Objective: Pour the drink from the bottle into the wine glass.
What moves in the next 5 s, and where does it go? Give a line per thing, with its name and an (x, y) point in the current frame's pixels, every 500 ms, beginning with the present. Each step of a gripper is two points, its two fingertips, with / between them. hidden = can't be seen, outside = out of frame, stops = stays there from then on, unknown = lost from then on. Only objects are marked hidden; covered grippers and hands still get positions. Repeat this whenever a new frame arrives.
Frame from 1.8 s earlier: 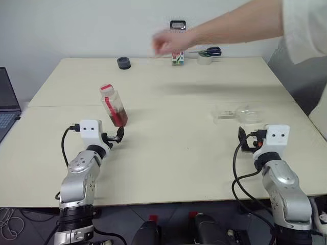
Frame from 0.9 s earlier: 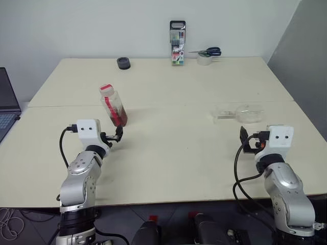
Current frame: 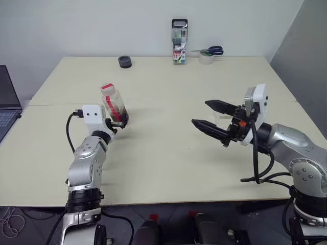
clear bottle with red tape: (115, 106) (115, 106) (115, 106) (115, 106) (115, 106) (135, 104) (173, 110) (182, 111) (182, 110) (183, 109) (186, 107)
white bottle cap with red stripe: (107, 89) (107, 89) (107, 89) (107, 89) (107, 89) (131, 86) (172, 87) (182, 87) (184, 87) (185, 87) (189, 81)
left gripper: (98, 112)/(127, 112) (98, 100)/(127, 99) (99, 98)/(128, 97) (99, 96)/(129, 96) (104, 95)/(122, 95) (130, 91)/(144, 95) (179, 96)/(187, 106) (190, 97)/(197, 108) (191, 96)/(198, 107) (192, 96)/(198, 107) (194, 94)/(202, 106)
right gripper: (192, 120)/(205, 102) (192, 118)/(206, 102) (192, 118)/(207, 102) (193, 118)/(209, 103) (194, 120)/(210, 104) (192, 99)/(210, 84) (187, 92)/(203, 76) (182, 90)/(198, 76) (178, 88)/(193, 78) (174, 86)/(189, 79) (179, 84)/(188, 72)

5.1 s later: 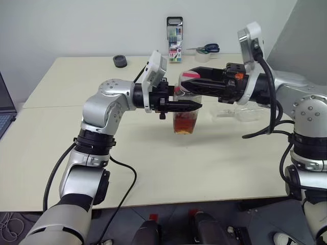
clear bottle with red tape: (187, 106) (189, 107) (188, 107) (187, 107) (186, 107) (191, 108) (191, 108) (191, 108) (191, 108) (191, 109) (194, 106)
white bottle cap with red stripe: (190, 80) (191, 83) (190, 83) (189, 83) (189, 83) (195, 84) (195, 84) (194, 85) (194, 85) (195, 87) (198, 82)
left gripper: (195, 93)/(202, 106) (197, 94)/(204, 106) (196, 95)/(202, 106) (195, 95)/(201, 106) (194, 94)/(201, 106) (199, 96)/(207, 108) (200, 96)/(206, 108) (199, 96)/(205, 108) (199, 96)/(205, 108) (199, 97)/(206, 109) (203, 94)/(210, 106)
right gripper: (180, 83)/(188, 70) (195, 105)/(208, 86) (175, 85)/(199, 69) (175, 86)/(195, 74) (177, 84)/(193, 75) (186, 89)/(195, 75) (203, 90)/(217, 71) (187, 89)/(208, 71) (184, 84)/(198, 73) (187, 85)/(197, 75) (192, 84)/(197, 69)

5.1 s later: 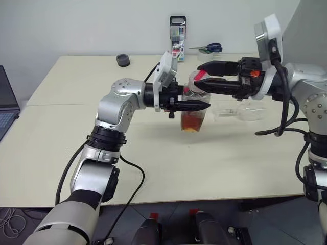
white bottle cap with red stripe: (199, 80) (198, 81) (197, 81) (197, 83) (197, 84) (197, 83) (198, 84) (197, 85) (218, 102) (239, 119) (246, 138)
right gripper: (194, 83)/(197, 68) (195, 97)/(209, 75) (184, 83)/(205, 66) (186, 82)/(207, 65) (194, 87)/(216, 68) (209, 88)/(230, 74) (190, 91)/(209, 76) (182, 85)/(201, 70) (205, 100)/(222, 91) (228, 116)/(242, 111) (236, 133)/(250, 131)

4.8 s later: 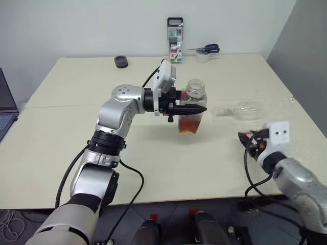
clear bottle with red tape: (192, 107) (193, 107) (194, 107) (185, 99) (143, 77) (112, 102) (117, 105) (118, 105) (115, 106) (115, 106) (112, 107)
white bottle cap with red stripe: (247, 136) (244, 141) (243, 143) (244, 143) (245, 144) (246, 144) (246, 144) (246, 144) (245, 144) stops
left gripper: (200, 96)/(207, 109) (201, 97)/(208, 109) (202, 97)/(209, 110) (191, 89)/(200, 98) (137, 66)/(153, 67) (103, 90)/(118, 90) (106, 93)/(122, 93) (100, 95)/(127, 94) (99, 115)/(128, 115) (140, 123)/(158, 135) (157, 119)/(170, 134)
right gripper: (238, 133)/(251, 130) (233, 134)/(248, 132) (231, 132)/(253, 131) (219, 121)/(239, 108) (189, 105)/(204, 85) (181, 103)/(196, 83) (182, 98)/(198, 79) (180, 99)/(197, 80) (181, 101)/(197, 83) (211, 112)/(233, 106) (231, 108)/(239, 117)

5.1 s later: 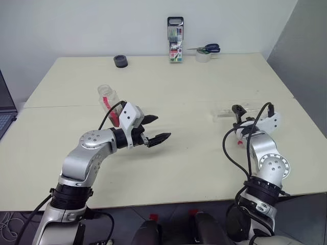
clear wine glass: (240, 112) (238, 111) (234, 105) (228, 97) (216, 91) (212, 98) (207, 105) (185, 97) (169, 93) (170, 101) (171, 102)
left gripper: (158, 117)/(171, 133) (157, 116)/(170, 132) (153, 116)/(166, 133) (149, 118)/(162, 135) (139, 125)/(154, 141) (134, 129)/(150, 144) (128, 134)/(146, 148) (113, 135)/(135, 147) (99, 140)/(125, 151) (102, 134)/(126, 146) (108, 137)/(131, 149)
right gripper: (234, 107)/(238, 118) (225, 102)/(228, 116) (217, 102)/(222, 113) (211, 102)/(217, 110) (202, 106)/(211, 108) (200, 113)/(208, 114) (197, 120)/(206, 119) (179, 113)/(187, 111) (165, 109)/(172, 107) (167, 116)/(174, 114) (167, 117)/(175, 115)

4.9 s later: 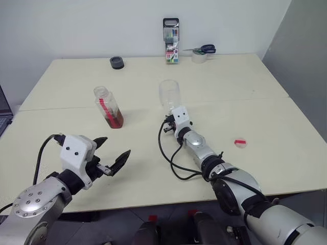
clear wine glass: (171, 102) (172, 103) (173, 104) (175, 105) (176, 105) stops
left gripper: (108, 137)/(131, 150) (107, 137)/(130, 149) (107, 136)/(129, 148) (107, 134)/(129, 144) (94, 131)/(119, 137) (89, 116)/(114, 120) (89, 107)/(113, 112) (95, 105)/(118, 111) (101, 100)/(123, 106) (104, 100)/(125, 105) (105, 101)/(126, 106)
right gripper: (168, 117)/(175, 115) (165, 118)/(177, 114) (162, 120)/(180, 114) (175, 128)/(193, 119) (192, 148)/(200, 124) (187, 139)/(196, 114) (184, 132)/(193, 107) (184, 130)/(194, 106) (183, 127)/(195, 104) (182, 126)/(194, 103) (181, 124)/(193, 102)

